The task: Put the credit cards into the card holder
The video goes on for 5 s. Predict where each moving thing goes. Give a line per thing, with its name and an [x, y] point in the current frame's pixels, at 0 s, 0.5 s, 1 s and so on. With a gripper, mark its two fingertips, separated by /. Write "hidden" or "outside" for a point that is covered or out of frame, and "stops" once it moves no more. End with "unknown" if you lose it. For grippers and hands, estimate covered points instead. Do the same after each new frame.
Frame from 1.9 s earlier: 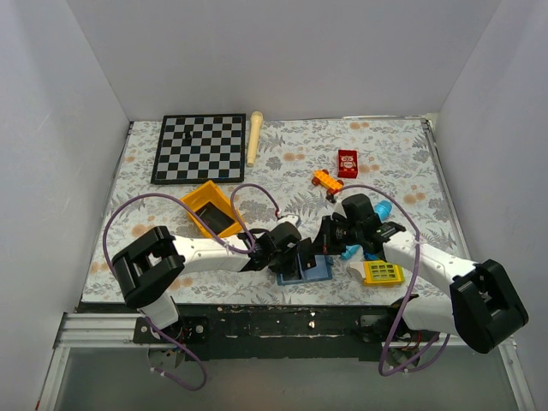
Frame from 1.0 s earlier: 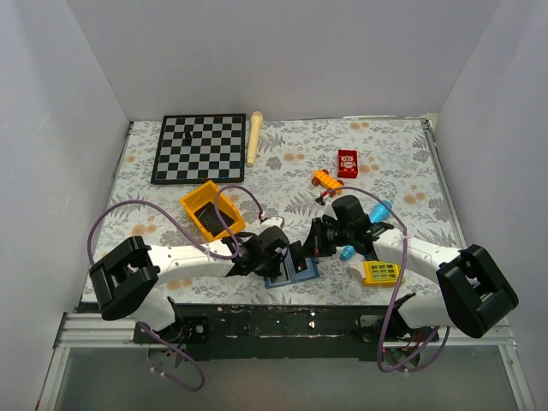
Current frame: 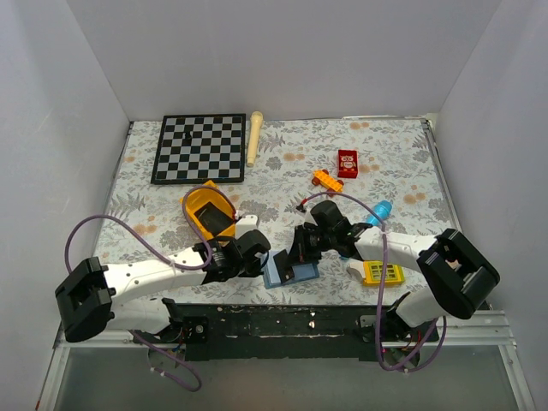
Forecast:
blue card holder: [291, 270] [289, 271] [289, 271] [289, 271] [288, 271] [287, 272] [286, 272] [283, 273] stops
robot's left gripper: [257, 266]/[259, 266] [268, 264]/[270, 264] [275, 266]/[277, 266] [275, 267]/[277, 267] [273, 268]/[275, 268] [272, 268]/[274, 268] [271, 268]/[273, 268] [269, 269]/[271, 269] [267, 269]/[269, 269] [259, 270]/[262, 270] [249, 272]/[253, 272]
robot's right gripper: [284, 263]/[284, 263] [283, 264]/[283, 264] [284, 262]/[284, 262] [289, 260]/[289, 260] [294, 258]/[294, 258] [291, 261]/[291, 261] [286, 260]/[286, 260] [284, 260]/[284, 260] [281, 263]/[281, 263] stops

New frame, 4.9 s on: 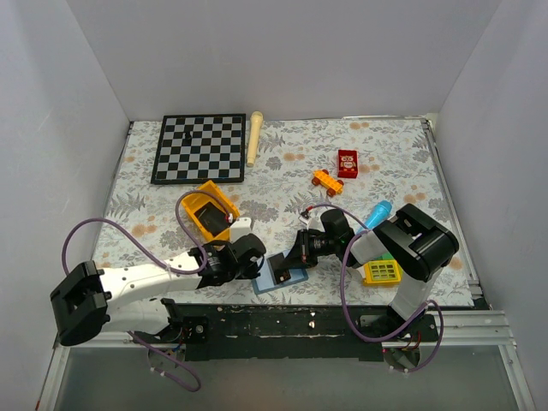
blue card holder: [279, 273] [281, 275] [283, 277] [284, 274] [286, 272] [288, 270] [288, 269] [288, 268] stops
robot's left gripper: [253, 267]/[257, 267] [246, 279]/[250, 278] [250, 277]/[253, 277] [251, 277]/[254, 277] [256, 277]/[258, 276] [256, 276]/[259, 276] stops
robot's right gripper: [280, 266]/[280, 266] [279, 268]/[279, 268] [275, 270]/[275, 270] [271, 269]/[271, 269] [276, 261]/[284, 261] [286, 268]/[293, 267] [283, 268]/[283, 268] [278, 267]/[281, 267] [283, 257]/[288, 255] [301, 252]/[316, 247] [300, 250]/[313, 245]

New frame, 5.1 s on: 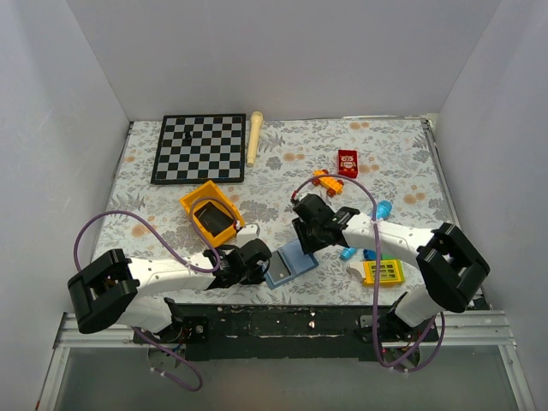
blue card holder: [289, 265] [292, 262] [299, 258] [290, 263] [291, 264] [291, 265] [288, 265] stops
black credit card: [278, 267] [281, 265] [293, 261] hidden hidden hidden hidden hidden hidden hidden hidden
robot's left gripper: [260, 275]/[262, 275] [263, 274]/[264, 274] [276, 268]/[278, 268] [258, 275]/[259, 275] [247, 272]/[249, 272] [242, 273]/[244, 273] [242, 273]/[245, 273] [242, 273]/[245, 272] [262, 257]/[265, 257] [271, 264]/[274, 265] [267, 271]/[270, 272]
robot's right gripper: [303, 249]/[311, 246] [311, 246]/[311, 246] [307, 243]/[307, 243] [285, 258]/[285, 258] [272, 267]/[273, 266] [264, 265]/[270, 263] [300, 239]/[300, 239] [293, 263]/[293, 263] [289, 265]/[289, 265] [288, 265]/[288, 265] [289, 261]/[292, 260]

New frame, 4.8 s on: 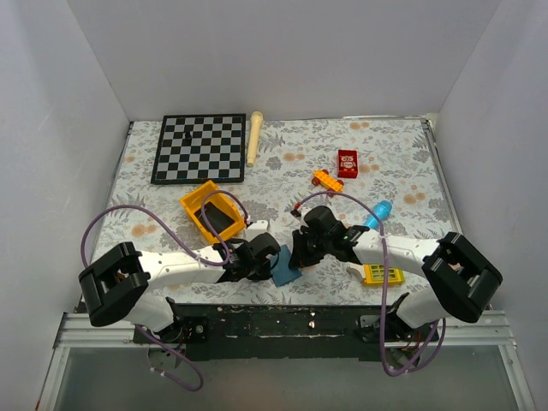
blue card holder: [283, 265] [285, 265] [285, 265] [286, 263] [308, 229] hidden hidden [301, 259] stops
robot's left gripper: [266, 271]/[269, 271] [268, 271]/[271, 271] [269, 271]/[271, 271] [269, 271]/[271, 271] [251, 240]/[255, 240] [239, 249]/[243, 248] [237, 252]/[241, 252] [244, 252]/[248, 252] [289, 239]/[292, 239] [298, 246]/[301, 247] [296, 249]/[299, 250]
robot's right gripper: [289, 265]/[289, 265] [291, 253]/[303, 250] [291, 267]/[301, 265] [288, 266]/[288, 266] [313, 226]/[313, 226] [317, 249]/[317, 249] [294, 262]/[304, 255] [293, 250]/[305, 245] [334, 237]/[334, 237] [329, 242]/[329, 242] [320, 240]/[320, 240]

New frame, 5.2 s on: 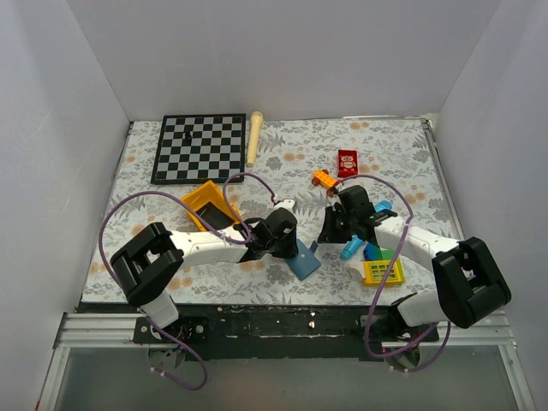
robot's right gripper: [319, 240]/[319, 240] [311, 239]/[312, 239] [307, 243]/[309, 243] [317, 233]/[321, 233] [313, 243]/[317, 243] [309, 243]/[312, 243] [306, 244]/[309, 245] [302, 248]/[304, 248] [300, 251]/[300, 252] [307, 236]/[307, 236] [311, 246]/[312, 246]

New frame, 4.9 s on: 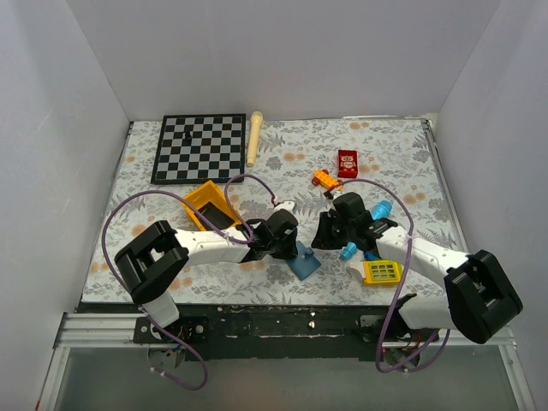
robot's right gripper: [312, 245]/[313, 245] [308, 250]/[310, 250] [307, 250]/[308, 250] [306, 251]/[308, 250] [304, 248]/[306, 248] [303, 249]/[305, 249] [300, 252]/[302, 252] [302, 255]/[304, 255] stops

